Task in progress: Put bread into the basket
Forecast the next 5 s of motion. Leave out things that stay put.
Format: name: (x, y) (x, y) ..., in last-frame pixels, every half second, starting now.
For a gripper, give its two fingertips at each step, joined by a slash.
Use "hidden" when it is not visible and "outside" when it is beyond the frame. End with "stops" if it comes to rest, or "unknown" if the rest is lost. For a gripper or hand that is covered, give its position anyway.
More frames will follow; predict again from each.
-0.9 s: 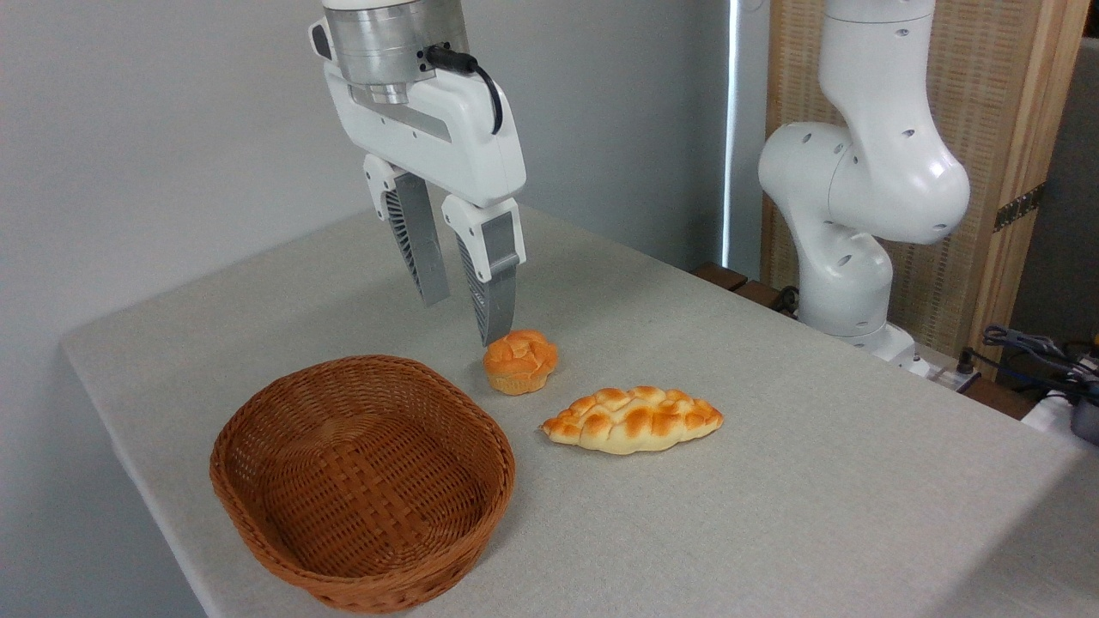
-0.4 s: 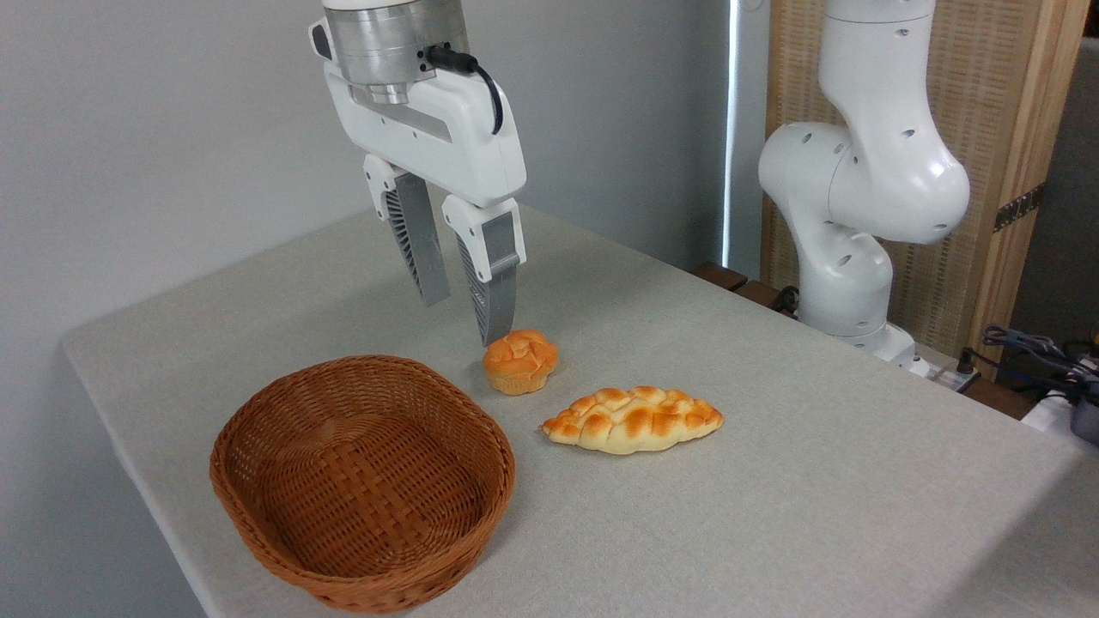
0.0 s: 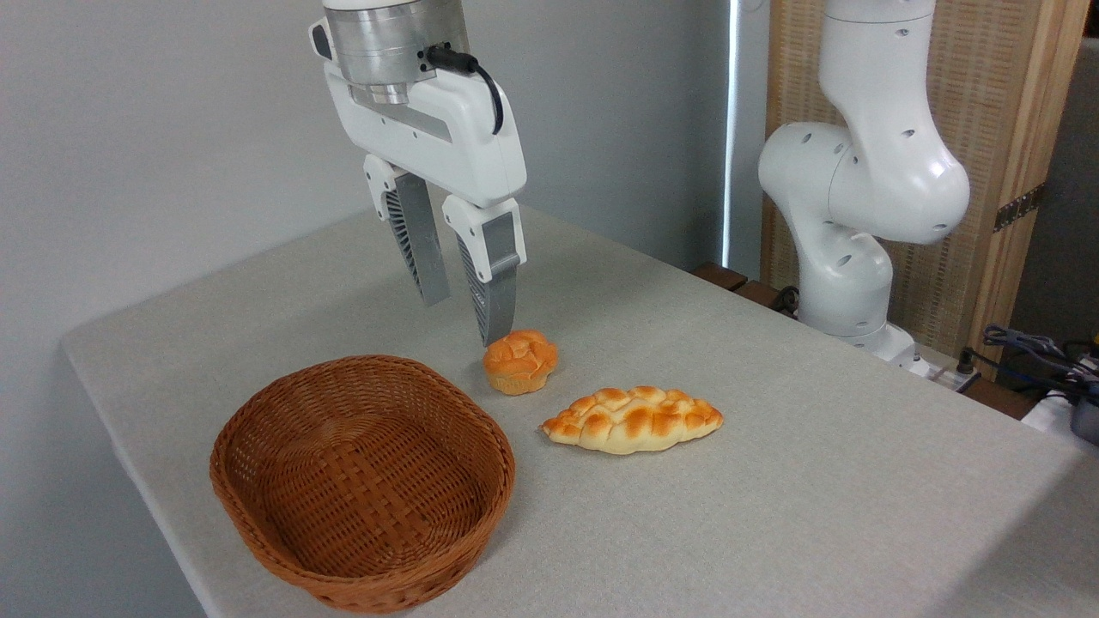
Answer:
white robot gripper with grey fingers: (434, 302)/(495, 342) (436, 302)/(496, 343) (466, 304)/(521, 345) (496, 306)/(545, 347) (518, 309)/(561, 350) (507, 318)/(541, 359) (505, 325)/(535, 366) (503, 333)/(530, 371) (501, 343)/(524, 374) (503, 348)/(522, 373) (503, 348)/(515, 364)

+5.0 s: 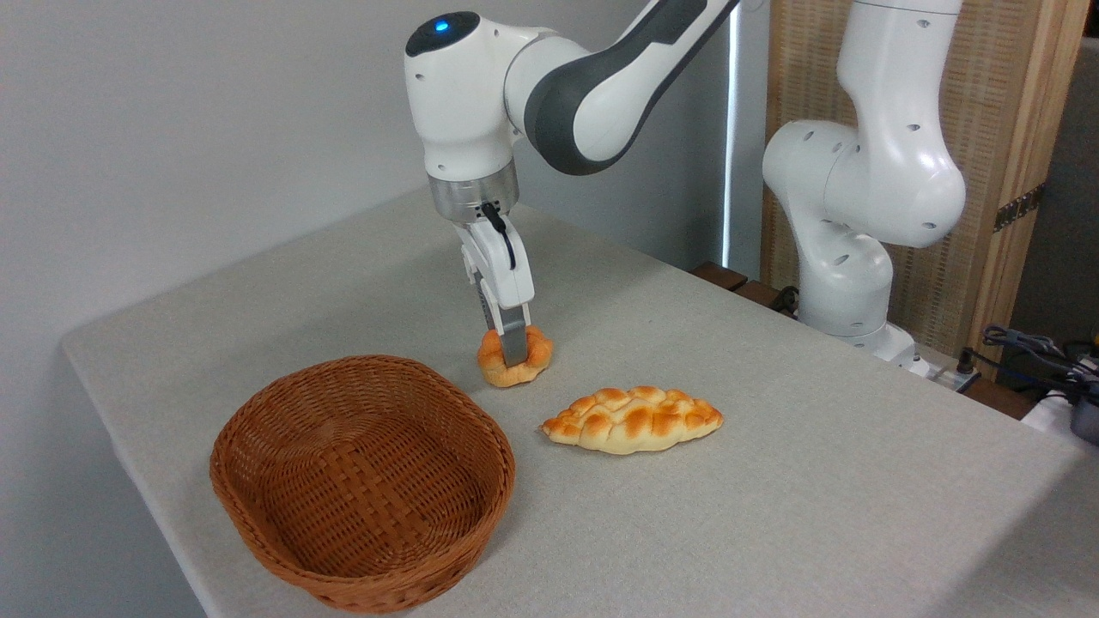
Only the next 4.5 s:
small round orange bread bun: (513, 355) (483, 327) (434, 329) (357, 375) (339, 412) (338, 416) (339, 422) stops
white robot gripper with grey fingers: (503, 348)/(515, 364) (473, 321)/(485, 335) (425, 321)/(436, 336) (348, 365)/(359, 381) (330, 402)/(339, 419) (330, 406)/(337, 426) (322, 393)/(335, 427) (326, 370)/(350, 411) (351, 332)/(393, 371) (376, 295)/(436, 331)

